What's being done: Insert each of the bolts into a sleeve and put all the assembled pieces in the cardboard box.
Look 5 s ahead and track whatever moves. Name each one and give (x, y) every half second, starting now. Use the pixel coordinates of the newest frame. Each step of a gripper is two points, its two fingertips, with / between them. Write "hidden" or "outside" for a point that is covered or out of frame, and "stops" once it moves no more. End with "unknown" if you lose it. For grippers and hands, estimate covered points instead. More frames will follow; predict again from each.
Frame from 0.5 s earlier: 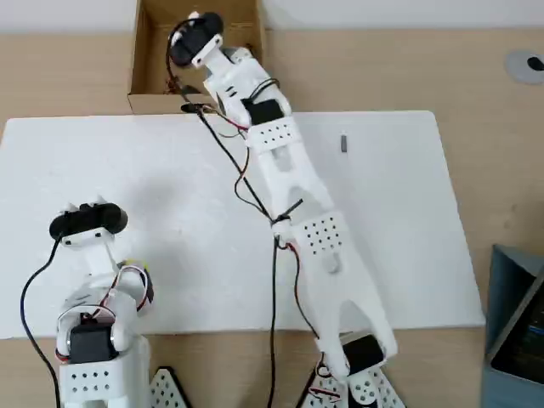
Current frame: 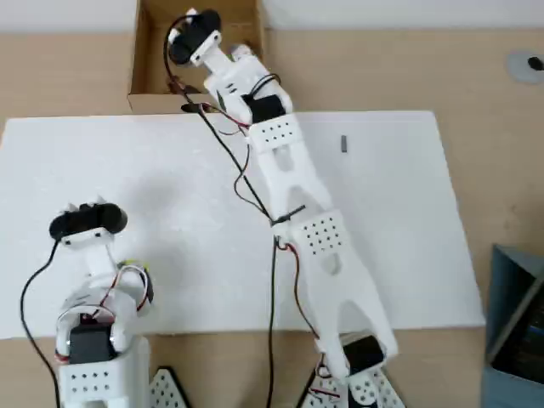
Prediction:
right gripper: (173, 31)/(191, 10) outside outside outside outside outside (416, 41)/(467, 37) (379, 107)/(419, 103) (363, 152)/(387, 148) (347, 189)/(358, 184) (347, 189)/(358, 186)

